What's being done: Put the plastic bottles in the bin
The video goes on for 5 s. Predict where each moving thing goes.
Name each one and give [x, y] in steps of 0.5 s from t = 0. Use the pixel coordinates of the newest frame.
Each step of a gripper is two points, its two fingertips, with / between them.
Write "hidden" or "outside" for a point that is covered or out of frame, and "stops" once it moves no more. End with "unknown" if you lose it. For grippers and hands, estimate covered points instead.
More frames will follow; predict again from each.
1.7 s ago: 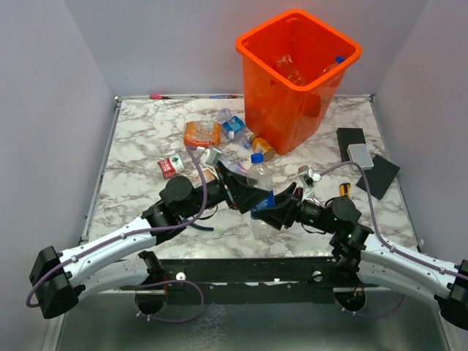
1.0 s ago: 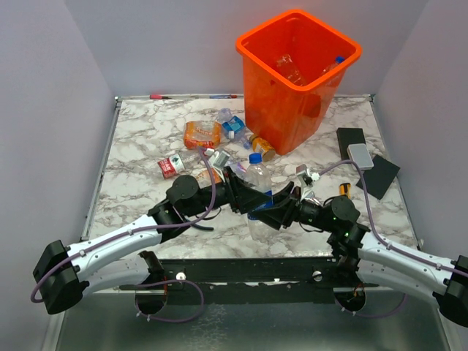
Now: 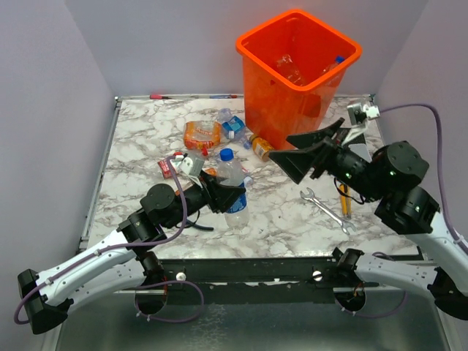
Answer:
clear bottle with blue label and blue cap: [233, 189] [236, 197] [237, 204] [259, 168] [320, 67] [320, 64] [297, 74] [287, 76] stops
robot's left gripper: [236, 181]/[245, 188] [240, 190]/[248, 198] [244, 194]/[251, 201] [226, 180]/[244, 193] [208, 178]/[224, 183] [206, 180]/[219, 184] [211, 185]/[227, 187] [197, 187]/[222, 182] [183, 189]/[207, 182] [176, 196]/[199, 187] [174, 197]/[197, 188]
robot's right gripper: [268, 152]/[284, 137] [238, 163]/[252, 152] [231, 166]/[234, 163] [251, 148]/[257, 144] [365, 27]/[378, 28] [337, 10]/[356, 16] [321, 18]/[352, 22] [292, 150]/[307, 148] [268, 188]/[283, 191] [240, 181]/[255, 182] [242, 181]/[247, 181]

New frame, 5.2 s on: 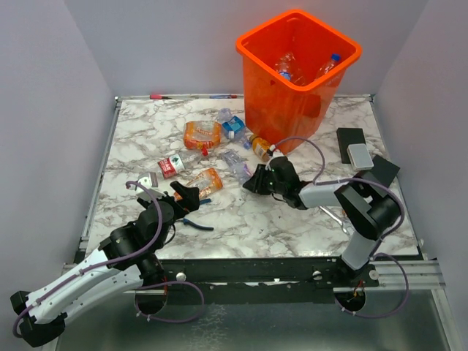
small clear bottle with white cap: [238, 168] [254, 170] [270, 189] [271, 191] [266, 191] [264, 194] [262, 200] [260, 207] [258, 213] [264, 201] [269, 184]
robot's left gripper: [174, 197]/[197, 188] [170, 173]/[198, 171] [226, 135]/[248, 164] [244, 157]/[250, 191] [261, 183]/[254, 211] [258, 176]/[254, 191] [257, 180]/[256, 190] [273, 233]/[275, 243] [274, 224]/[276, 233] [275, 223]/[278, 232] [253, 197]/[267, 217]
robot's right gripper: [245, 185]/[251, 186] [268, 192]/[273, 190] [286, 211]/[291, 209] [289, 209]/[294, 207] [283, 210]/[288, 208] [282, 212]/[287, 210] [283, 201]/[298, 191] [317, 178]/[328, 160] [268, 185]/[275, 174] [252, 188]/[256, 182] [267, 152]/[271, 148]

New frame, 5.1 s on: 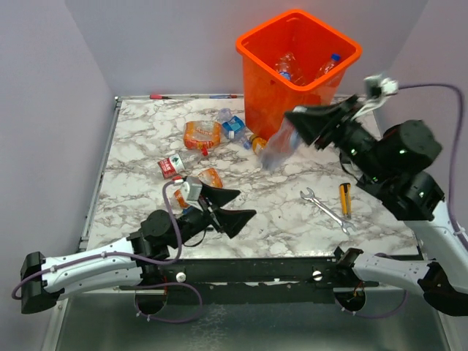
small clear bottle with white cap: [283, 141] [321, 70] [335, 48] hidden hidden hidden hidden hidden hidden hidden hidden
clear bottle with blue cap: [325, 71] [325, 71] [323, 71] [311, 73] [305, 74] stops
robot's left gripper: [241, 192]/[256, 210] [214, 191]/[232, 203] [214, 192]/[233, 204] [198, 188]/[223, 189] [188, 190]/[214, 186] [178, 205]/[190, 185] [175, 207]/[181, 185] [174, 199]/[178, 183] [176, 190]/[177, 188] [178, 185]/[187, 163] [187, 198]/[196, 176]
robot's right gripper: [286, 110]/[293, 106] outside [341, 1]/[368, 15] [302, 46]/[330, 53] [284, 178]/[302, 179] [273, 193]/[286, 195] [274, 195]/[286, 195] [278, 199]/[290, 199] [278, 200]/[290, 200] [279, 196]/[292, 196] [279, 196]/[292, 196]

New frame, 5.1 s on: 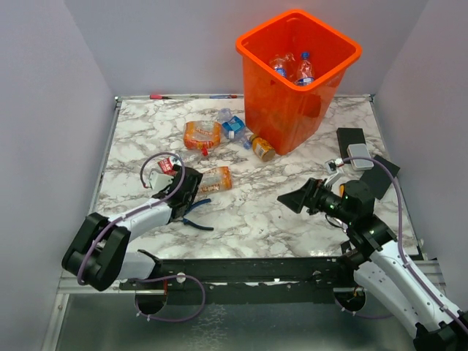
tall orange-label bottle with white cap: [204, 182] [206, 176] [210, 177] [235, 175] [245, 182] [258, 181] [267, 171] [265, 165] [259, 163] [259, 167] [256, 167]
clear bottle with red label and red cap: [178, 162] [178, 161] [177, 155] [180, 146] [179, 151] [178, 154] stops
robot's left gripper: [189, 195]/[198, 173] [197, 183]/[201, 169] [197, 174]/[200, 169] [227, 163]/[231, 162] [246, 176]/[249, 179] [240, 168]/[249, 183] [254, 187]/[260, 203] [260, 195]/[263, 202] [253, 190]/[256, 198] [250, 194]/[254, 202] [248, 193]/[251, 202]
robot's right gripper: [279, 197]/[292, 196] [279, 199]/[292, 199] [280, 198]/[294, 198] [270, 196]/[281, 192] [244, 193]/[251, 183] [253, 186]/[254, 184] [260, 175]/[260, 172] [258, 173]/[258, 168] [285, 156]/[294, 141] [262, 125]/[281, 118] [261, 129]/[273, 126]

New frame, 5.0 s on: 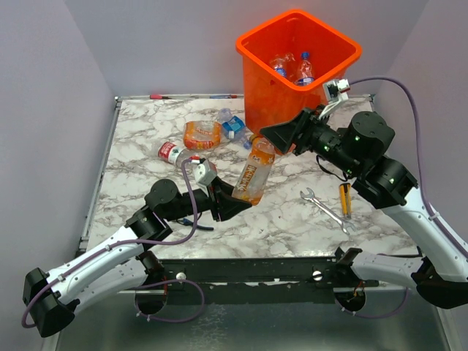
tall orange-label bottle with white cap: [256, 167] [280, 130] [308, 56] [296, 31] [279, 51] [285, 63] hidden hidden hidden hidden hidden
robot's left gripper: [248, 193]/[251, 202] [239, 182]/[252, 204] [195, 169]/[216, 180] [178, 181]/[200, 179] [176, 184]/[197, 181] [178, 187]/[199, 184] [178, 183]/[200, 178] [170, 178]/[194, 169] [169, 176]/[187, 159] [174, 169]/[192, 152] [178, 178]/[194, 161]
robot's right gripper: [261, 129]/[272, 126] [265, 126]/[268, 124] [360, 10]/[369, 11] [317, 1]/[324, 4] [288, 28]/[293, 31] [273, 56]/[294, 66] [300, 39]/[324, 49] [310, 139]/[329, 140] [288, 183]/[302, 190] [287, 192]/[300, 199] [285, 197]/[298, 204]

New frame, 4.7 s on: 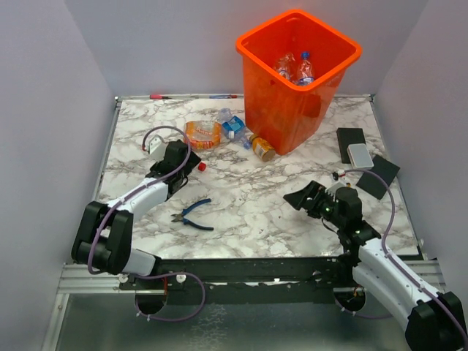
clear bottle with red label and red cap: [178, 156] [178, 156] [167, 154] [171, 155] [195, 148] [197, 144] [197, 141] [207, 147] [233, 167] [252, 183] [249, 187]
robot's left gripper: [176, 173]/[193, 156] [176, 174]/[190, 156] [173, 166]/[182, 148] [178, 165]/[181, 158] [206, 155]/[210, 150] [211, 159]/[214, 156] [211, 160]/[214, 156] [207, 162]/[220, 154] [192, 131]/[218, 153] [241, 163]/[243, 195] [240, 168]/[238, 197]
robot's right gripper: [285, 196]/[300, 202] [285, 198]/[298, 205] [286, 198]/[298, 204] [283, 200]/[295, 206] [246, 203]/[259, 198] [223, 178]/[237, 173] [214, 177]/[224, 173] [228, 179]/[232, 177] [266, 180]/[273, 177] [274, 205]/[280, 201] [272, 208]/[276, 203]

